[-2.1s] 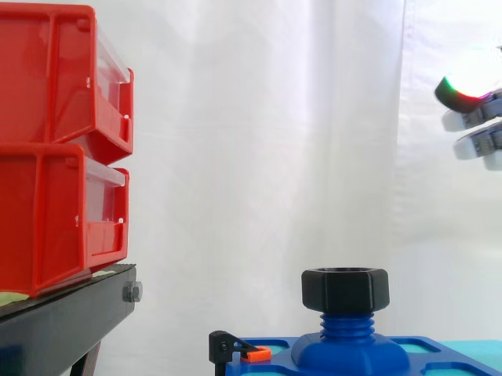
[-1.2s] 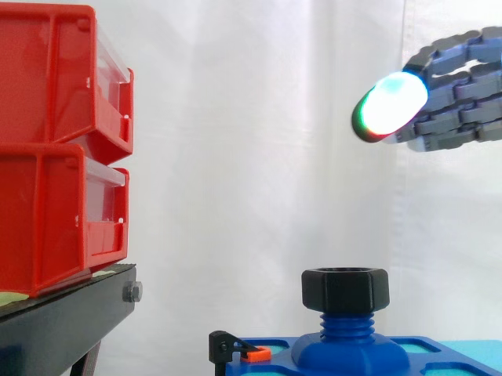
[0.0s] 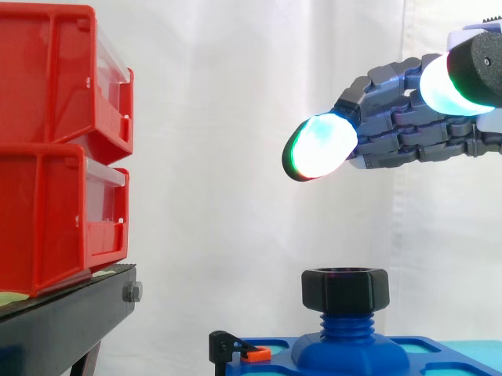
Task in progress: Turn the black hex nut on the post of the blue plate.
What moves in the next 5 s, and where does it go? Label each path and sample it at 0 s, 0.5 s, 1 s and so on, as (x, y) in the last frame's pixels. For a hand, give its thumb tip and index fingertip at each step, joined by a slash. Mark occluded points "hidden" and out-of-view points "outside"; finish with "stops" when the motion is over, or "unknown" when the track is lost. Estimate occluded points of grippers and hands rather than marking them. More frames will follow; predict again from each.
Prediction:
robot hand: (428, 94)/(302, 170) (418, 121)/(286, 196) (422, 134)/(287, 215) (427, 146)/(288, 235) (424, 170)/(283, 249) (412, 212)/(267, 254) (399, 245)/(254, 255) (384, 258)/(249, 259) (379, 305)/(252, 312) (372, 282)/(248, 300) (366, 258)/(245, 287)

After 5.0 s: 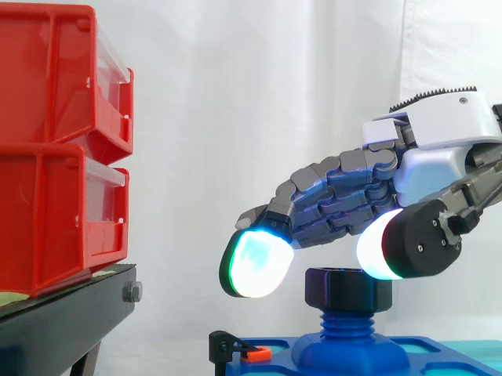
robot hand: (366, 258)/(245, 287) (364, 226)/(252, 273) (369, 236)/(255, 272) (375, 255)/(257, 273) (381, 272)/(259, 275) (383, 274)/(261, 277) (385, 272)/(264, 279) (391, 269)/(269, 280) (396, 271)/(274, 282) (397, 259)/(278, 279) (406, 232)/(280, 278)

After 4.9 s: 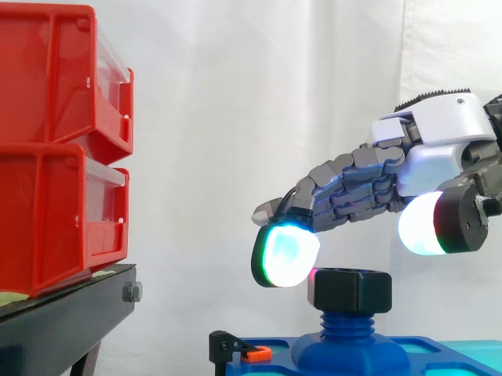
robot hand: (406, 233)/(280, 278) (408, 229)/(282, 277) (409, 228)/(285, 277) (412, 230)/(291, 279) (431, 247)/(297, 287) (440, 246)/(307, 289) (462, 249)/(330, 291) (485, 240)/(355, 287) (484, 223)/(359, 271) (459, 212)/(332, 242) (434, 201)/(305, 214)

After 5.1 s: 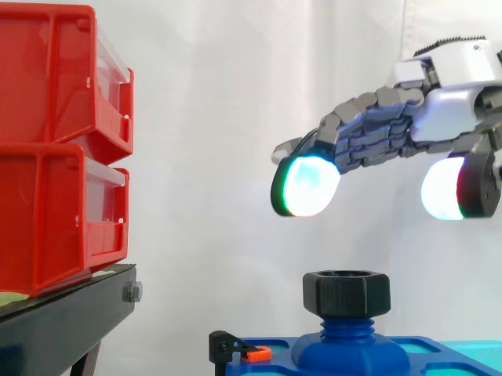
robot hand: (429, 199)/(300, 208) (411, 261)/(278, 266) (396, 267)/(264, 267) (392, 287)/(258, 286) (391, 285)/(260, 288) (388, 284)/(265, 290) (392, 281)/(270, 292) (395, 257)/(274, 291) (404, 243)/(280, 287) (418, 242)/(287, 286) (431, 228)/(301, 276)

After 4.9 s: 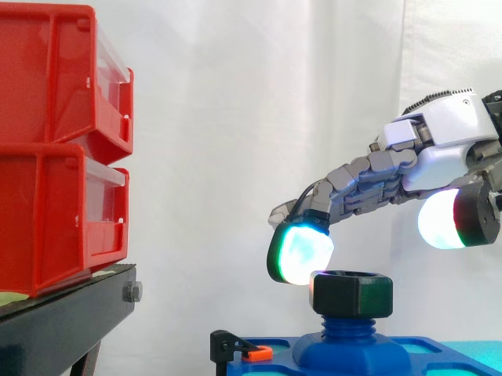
robot hand: (425, 229)/(296, 277) (454, 227)/(321, 275) (482, 234)/(347, 284) (499, 202)/(377, 264) (477, 136)/(352, 207) (419, 114)/(288, 157) (380, 205)/(247, 207) (376, 233)/(242, 226) (389, 257)/(249, 252) (389, 260)/(252, 255) (391, 270)/(255, 263)

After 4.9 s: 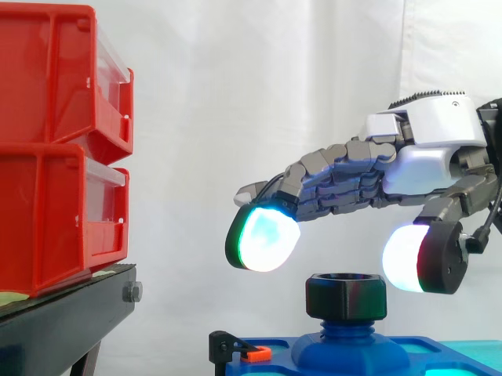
robot hand: (391, 268)/(255, 262) (393, 278)/(257, 270) (395, 282)/(260, 276) (396, 283)/(262, 277) (395, 283)/(265, 279) (393, 282)/(271, 281) (393, 281)/(275, 283) (396, 277)/(278, 284) (399, 274)/(280, 285) (409, 264)/(283, 287) (422, 268)/(283, 290)

